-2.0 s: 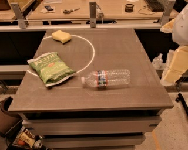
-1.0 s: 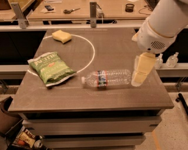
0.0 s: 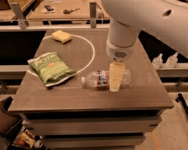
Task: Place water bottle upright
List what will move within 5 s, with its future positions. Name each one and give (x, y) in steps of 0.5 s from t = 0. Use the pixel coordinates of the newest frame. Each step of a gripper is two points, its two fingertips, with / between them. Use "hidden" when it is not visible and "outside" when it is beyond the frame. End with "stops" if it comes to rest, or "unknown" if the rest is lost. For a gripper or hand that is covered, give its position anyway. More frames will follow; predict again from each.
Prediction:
clear plastic water bottle: (107, 78) (107, 78) (107, 78) (107, 78) (107, 77) (107, 76) (108, 75) (115, 68) (122, 57) (127, 46) (127, 42)
robot gripper with yellow fingers: (114, 90)/(113, 47) (111, 92)/(110, 49) (108, 93)/(108, 51) (107, 89)/(107, 60) (107, 84)/(107, 67) (107, 82)/(107, 69) (108, 81)/(108, 68) (114, 74)/(114, 60) (122, 63)/(121, 49) (128, 53)/(127, 37) (130, 49)/(129, 32)

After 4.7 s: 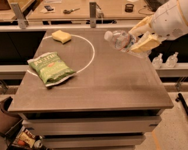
clear plastic water bottle: (127, 44) (127, 41) (127, 41) (124, 41) (120, 45) (115, 52) (110, 59) (110, 66) (113, 67) (113, 67) (115, 67)
robot gripper with yellow fingers: (129, 50)/(129, 34) (130, 48)/(130, 31) (131, 48)/(130, 30) (128, 49)/(128, 31) (124, 54)/(124, 37) (119, 62)/(121, 45) (114, 69)/(117, 53) (114, 77)/(117, 61) (115, 78)/(120, 63) (116, 77)/(120, 63) (117, 77)/(122, 63)

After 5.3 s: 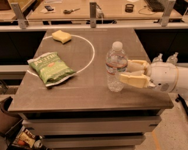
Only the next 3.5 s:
robot gripper with yellow fingers: (118, 77)/(123, 64) (117, 77)/(123, 65) (116, 76)/(121, 64) (117, 75)/(122, 64) (118, 75)/(123, 64) (117, 75)/(122, 64) (116, 75)/(121, 64) (113, 78)/(121, 62)

